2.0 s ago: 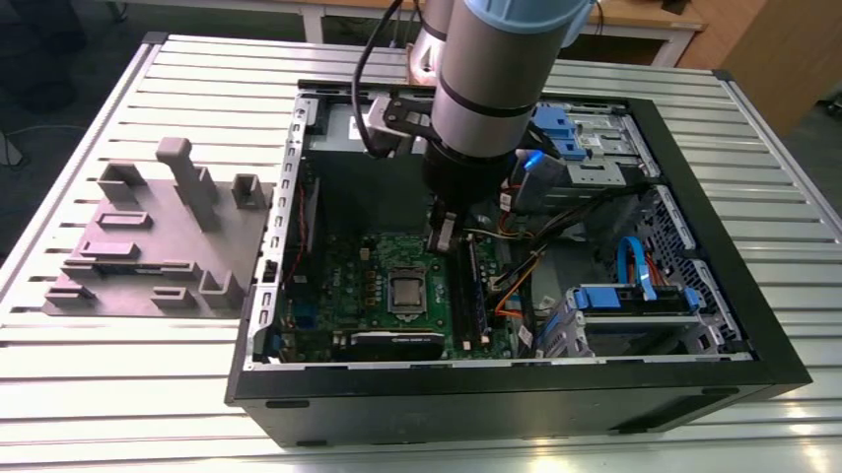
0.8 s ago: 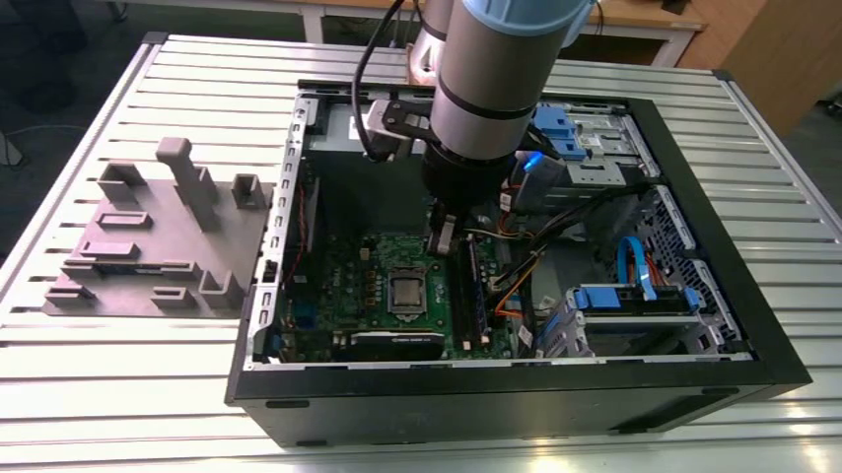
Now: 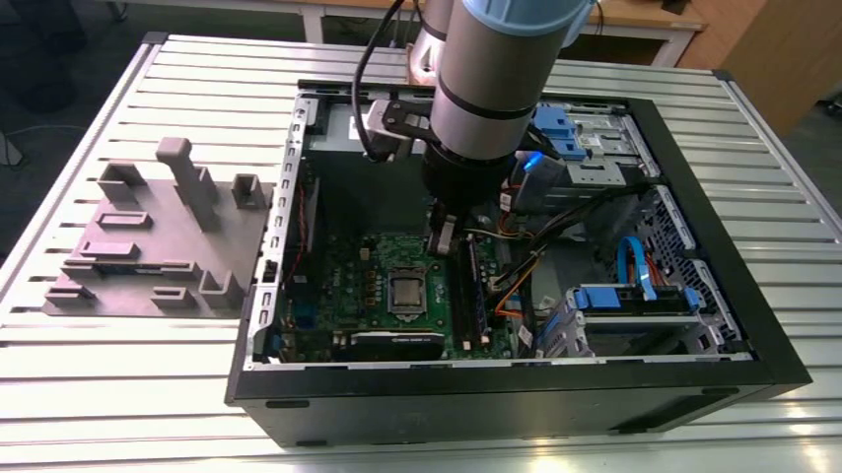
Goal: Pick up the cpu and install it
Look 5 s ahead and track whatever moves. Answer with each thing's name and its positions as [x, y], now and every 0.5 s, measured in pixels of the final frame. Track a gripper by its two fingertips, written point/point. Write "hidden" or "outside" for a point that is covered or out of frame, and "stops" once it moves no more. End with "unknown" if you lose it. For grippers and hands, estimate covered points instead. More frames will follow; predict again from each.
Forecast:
gripper: [442, 257]/[442, 257] [441, 258]/[441, 258] [440, 262]/[440, 262] [440, 266]/[440, 266] [440, 271]/[440, 271] [440, 276]/[440, 276] [440, 280]/[440, 280] [440, 284]/[440, 284] [440, 288]/[440, 288] [440, 293]/[440, 293] [440, 299]/[440, 299]

